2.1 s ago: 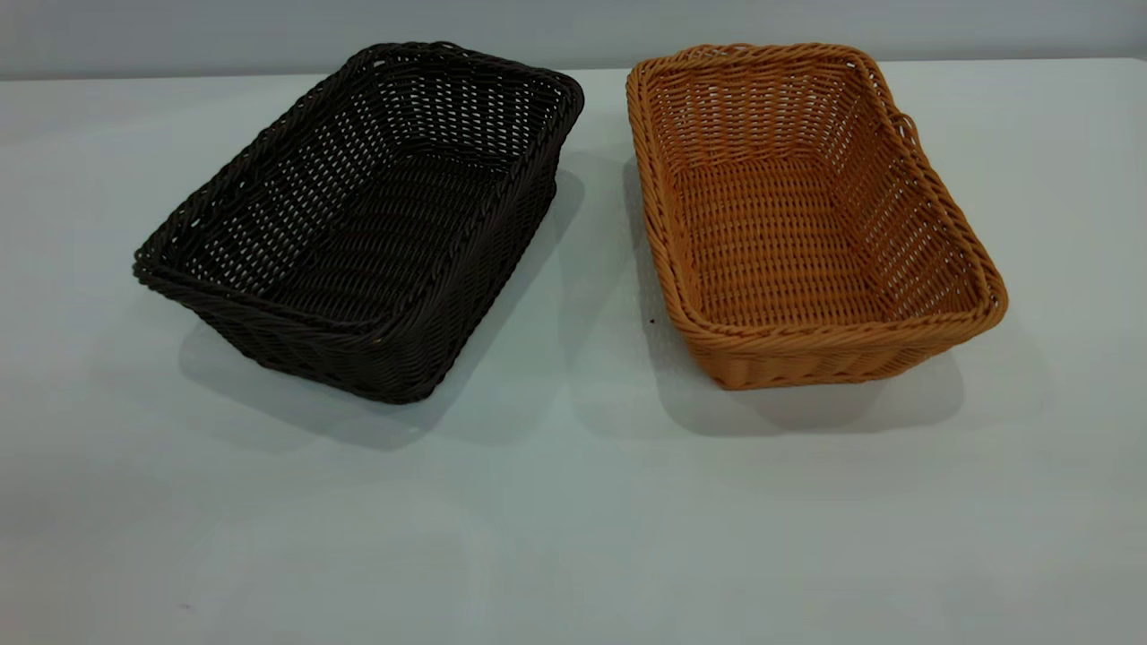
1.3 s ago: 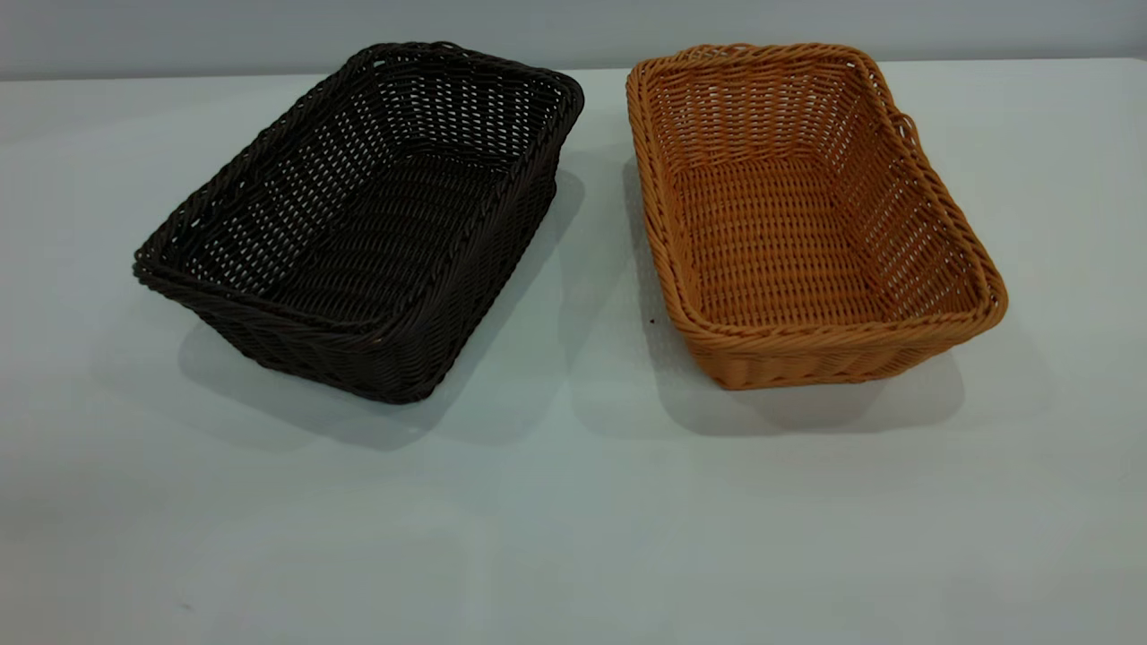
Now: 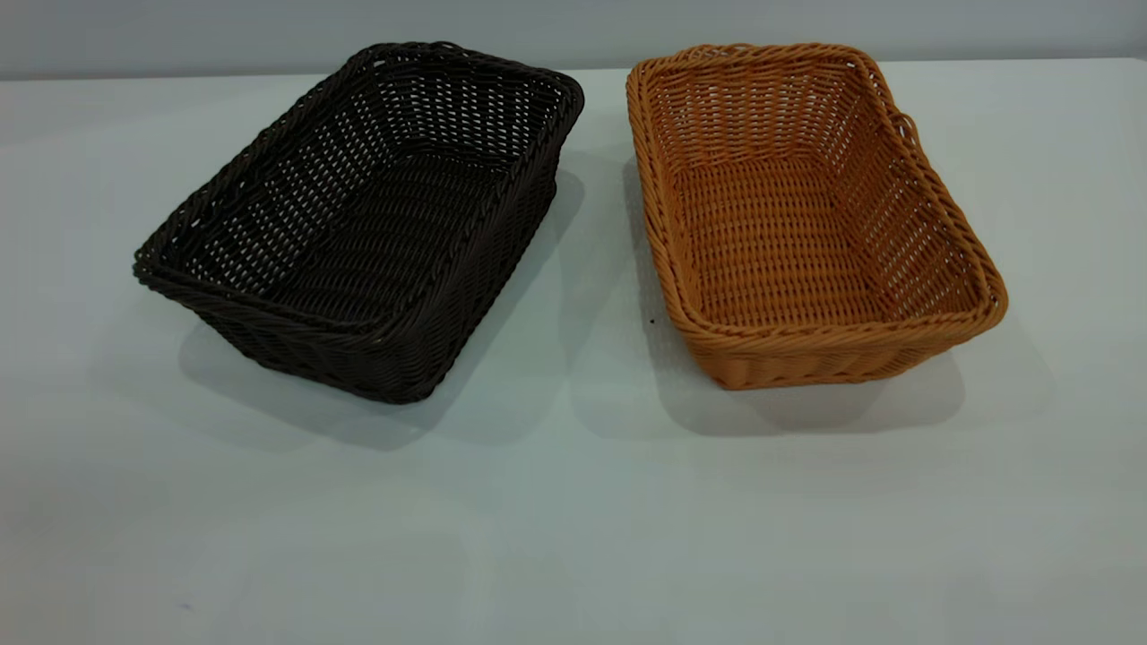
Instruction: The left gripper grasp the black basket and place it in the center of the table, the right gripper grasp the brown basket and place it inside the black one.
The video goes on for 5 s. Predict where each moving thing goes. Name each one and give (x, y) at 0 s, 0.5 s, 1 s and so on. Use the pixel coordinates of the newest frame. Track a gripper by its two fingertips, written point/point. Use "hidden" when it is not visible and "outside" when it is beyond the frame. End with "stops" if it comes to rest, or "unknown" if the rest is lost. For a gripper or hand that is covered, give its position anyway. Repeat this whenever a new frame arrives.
black wicker basket: (366, 219) (366, 219) (366, 219) (366, 219) (366, 219) (378, 216) (341, 186) (264, 152) (262, 157) (257, 158) (252, 163)
brown wicker basket: (806, 217) (806, 217) (806, 217) (806, 217) (806, 217) (806, 217) (806, 217) (806, 217) (806, 217) (785, 207) (849, 162)
robot's left gripper: outside outside outside outside/(185, 12) (255, 125)/(313, 141) (328, 182)/(356, 191) (302, 119)/(310, 122) (231, 73)/(240, 77) stops
robot's right gripper: outside outside outside outside outside outside (1074, 96)/outside (830, 243)/(903, 317) (792, 305)/(841, 384) (826, 343)/(844, 374) (937, 298)/(942, 307)

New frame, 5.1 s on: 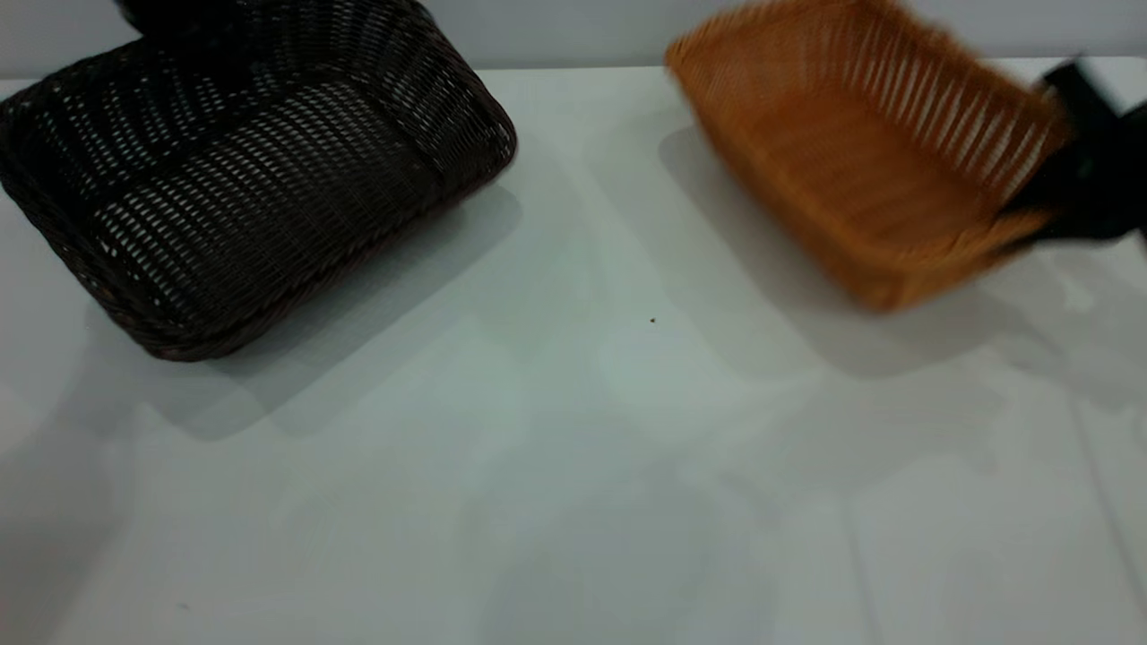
black wicker basket: (251, 165) (432, 218) (485, 291) (503, 324) stops
brown wicker basket: (869, 149) (950, 23) (948, 13) (946, 13) (898, 19) (706, 86) (506, 161) (510, 204) (515, 248) (512, 263) (509, 265)
robot's left gripper: (243, 77)/(250, 83) (482, 120)/(483, 128) (567, 193)/(565, 202) (579, 179)/(572, 221) (464, 48)/(481, 84) outside/(247, 10) outside/(221, 0) stops
robot's right gripper: (980, 238)/(985, 246) (1043, 90)/(1047, 99) (1042, 80)/(1046, 89) (1041, 79)/(1045, 88) (1014, 80)/(1018, 89) (899, 104)/(905, 112) (741, 183)/(750, 189) (704, 238)/(713, 243) (734, 272)/(744, 275) (743, 276)/(752, 278) (721, 244)/(765, 253)

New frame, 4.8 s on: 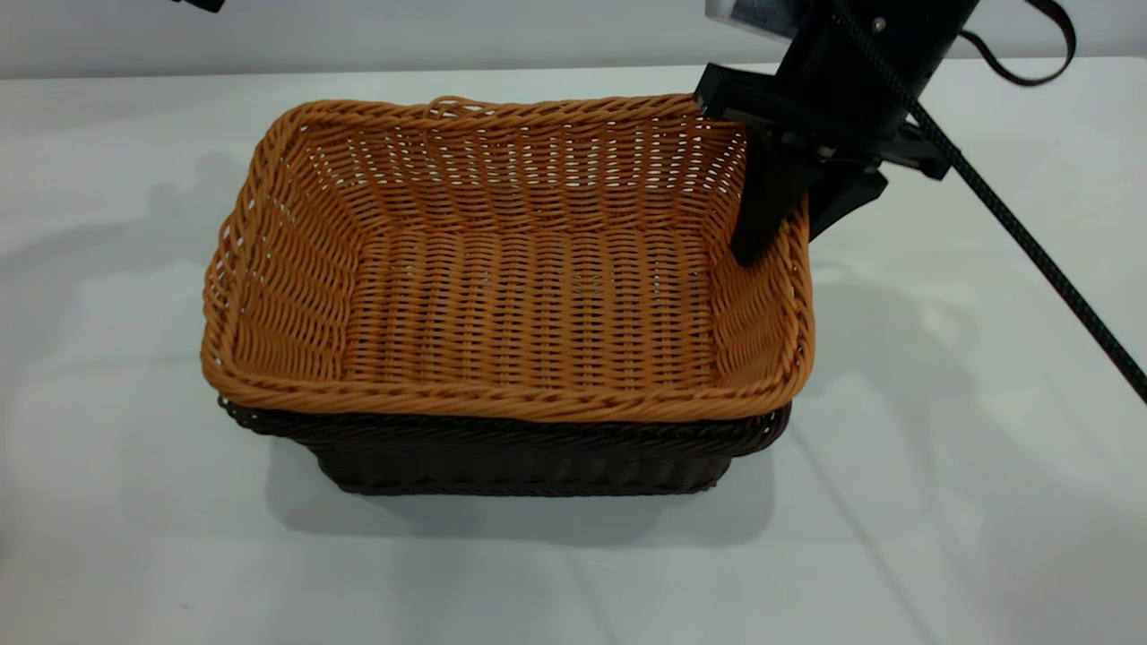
robot's left gripper: outside/(222, 4) outside outside outside outside stops
robot's right gripper: (738, 262)/(754, 265) (715, 201)/(792, 214) outside outside stops

